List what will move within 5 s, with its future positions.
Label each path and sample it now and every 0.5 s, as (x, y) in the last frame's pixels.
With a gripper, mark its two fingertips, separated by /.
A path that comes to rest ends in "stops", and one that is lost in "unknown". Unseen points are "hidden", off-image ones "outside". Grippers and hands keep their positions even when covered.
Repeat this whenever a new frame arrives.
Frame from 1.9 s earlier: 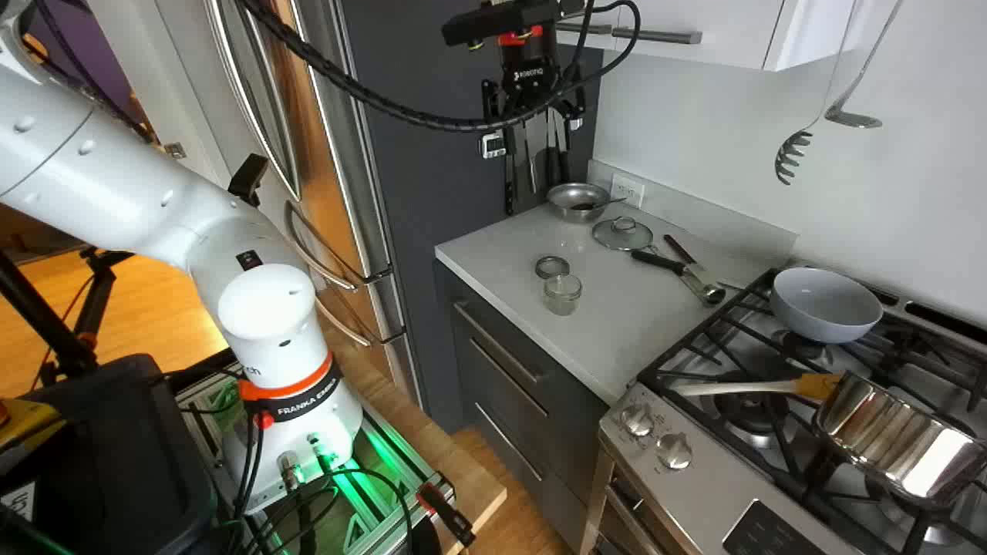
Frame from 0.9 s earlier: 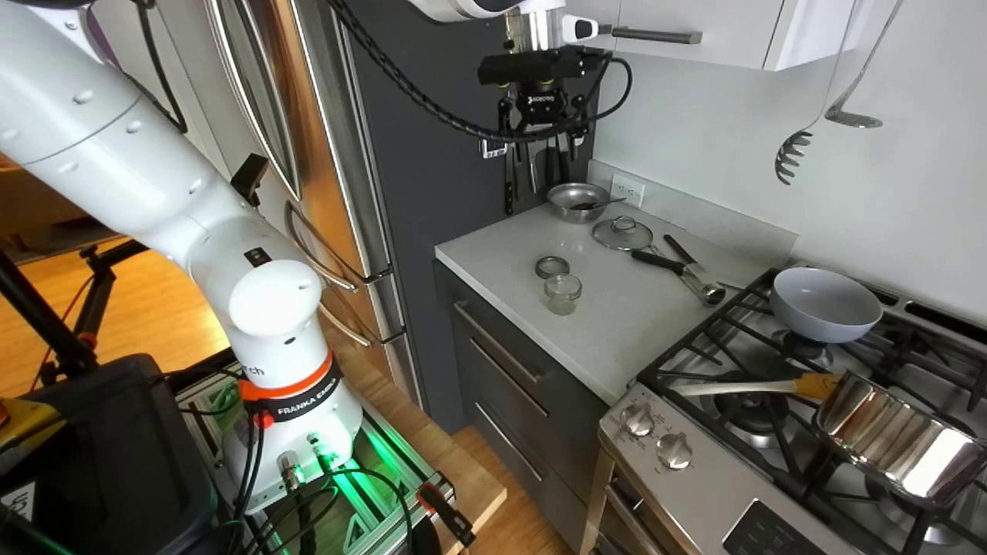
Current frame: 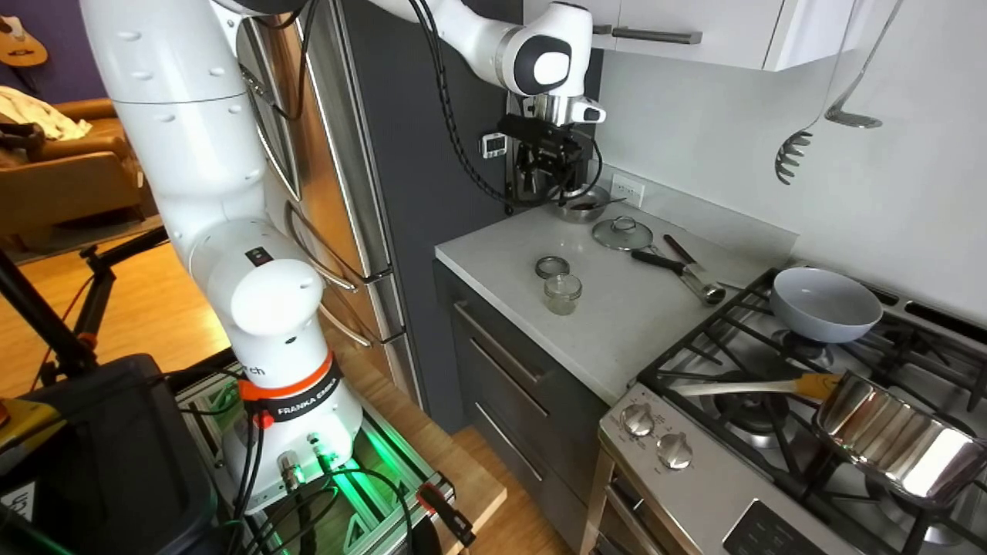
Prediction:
gripper: (563, 206)/(530, 193) (563, 203)/(531, 190) (564, 215)/(532, 202) (566, 227)/(535, 213) (567, 231)/(536, 218) (567, 234)/(536, 221) (576, 247)/(546, 235) (581, 250)/(551, 238) (581, 250)/(551, 238) (578, 250)/(548, 238) (584, 257)/(555, 247)

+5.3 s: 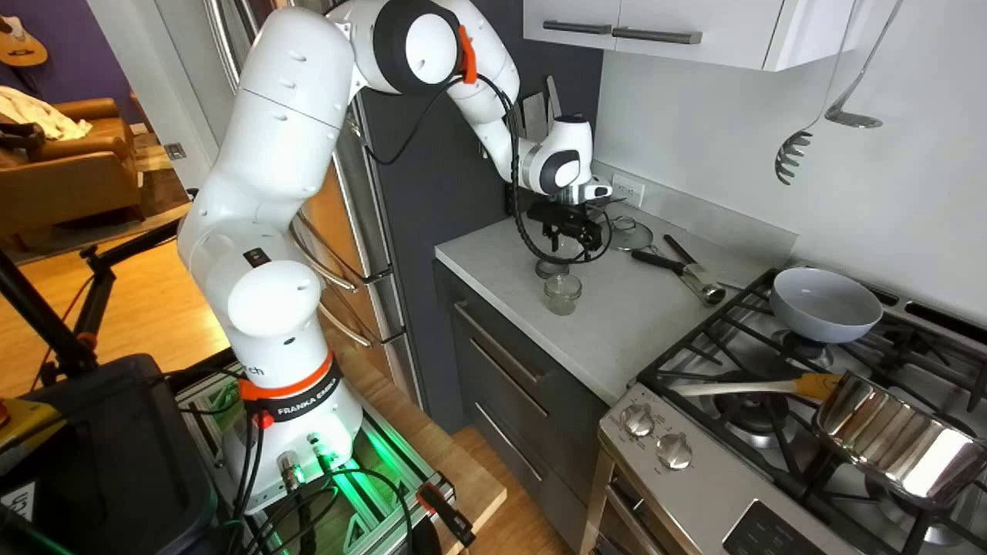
gripper: (587, 260)/(557, 251) (592, 264)/(561, 258) (589, 266)/(567, 263) (593, 266)/(561, 261) (593, 268)/(567, 264) (595, 271)/(562, 266) (596, 273)/(565, 269) (586, 274)/(575, 272) stops

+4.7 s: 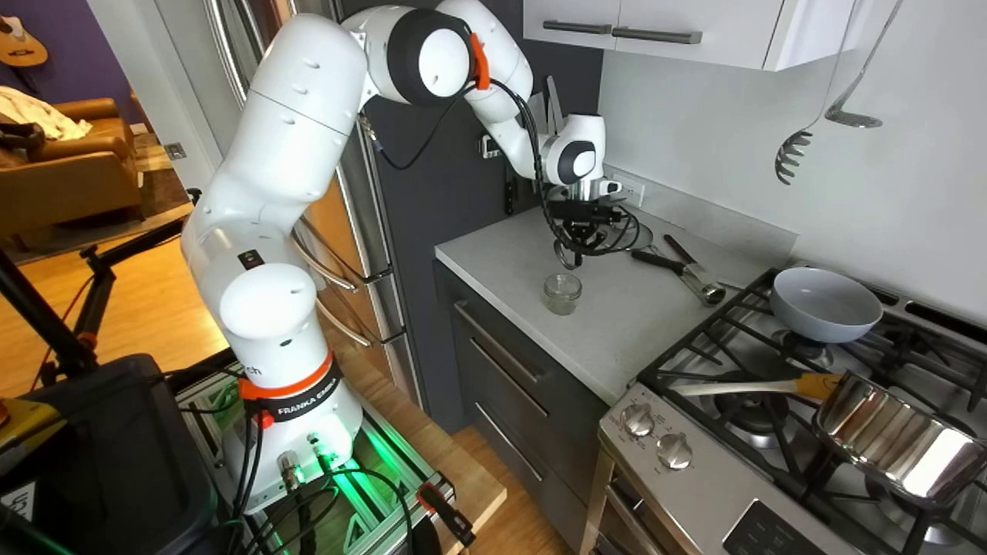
round metal jar lid: (566, 253) (560, 256) (555, 262) (551, 269) (552, 270) (552, 270) (552, 270) (552, 270) (553, 270) (556, 263) (558, 255)

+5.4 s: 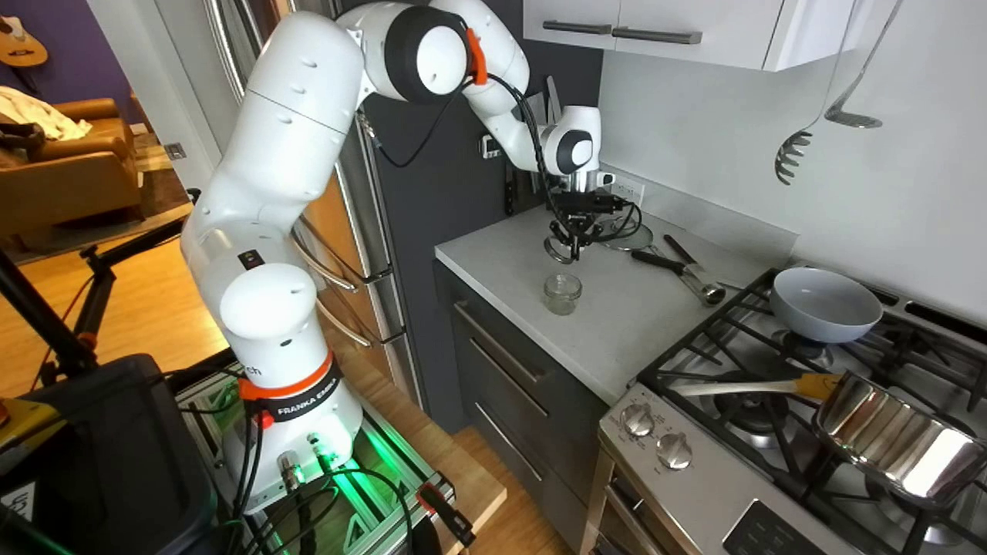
round metal jar lid: (560, 248) (554, 254) (549, 259) (548, 262) (552, 268) (555, 273) (557, 276) stops
gripper: (578, 260)/(576, 260) (570, 266)/(568, 266) (571, 270)/(568, 270) (568, 275)/(566, 274) (572, 281)/(569, 281) (574, 287)/(572, 286) stops

